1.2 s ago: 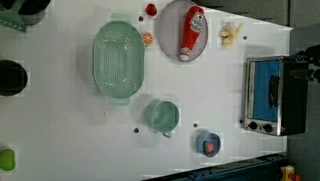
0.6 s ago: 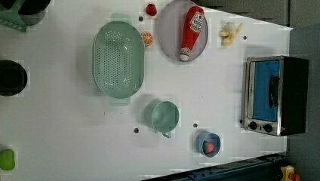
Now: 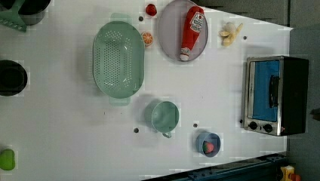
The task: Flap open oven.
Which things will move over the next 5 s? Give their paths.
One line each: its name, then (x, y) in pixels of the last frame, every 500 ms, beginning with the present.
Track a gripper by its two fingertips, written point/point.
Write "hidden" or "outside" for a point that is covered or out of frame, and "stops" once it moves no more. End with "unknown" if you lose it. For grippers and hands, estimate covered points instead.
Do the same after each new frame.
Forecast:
blue toaster oven door: (265, 91) (265, 91) (265, 91) (265, 91) (265, 91) (265, 91) (265, 91) (264, 91) (258, 91) (249, 90) (240, 90)
robot gripper: (311, 111)/(313, 118) (296, 111)/(300, 115) (298, 99)/(300, 101) (292, 97)/(294, 98) (286, 95)/(288, 97) (281, 94)/(282, 96) (276, 93)/(278, 95) (273, 92)/(275, 94) (261, 91)/(262, 92) (243, 90)/(244, 92) (227, 91)/(229, 93)

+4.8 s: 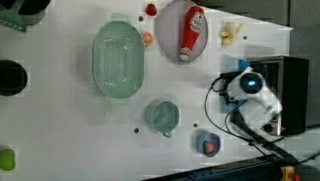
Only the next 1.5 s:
robot gripper: (230, 91)/(231, 92) (224, 91)/(225, 93) (235, 88)/(237, 90) (242, 86)/(243, 88)

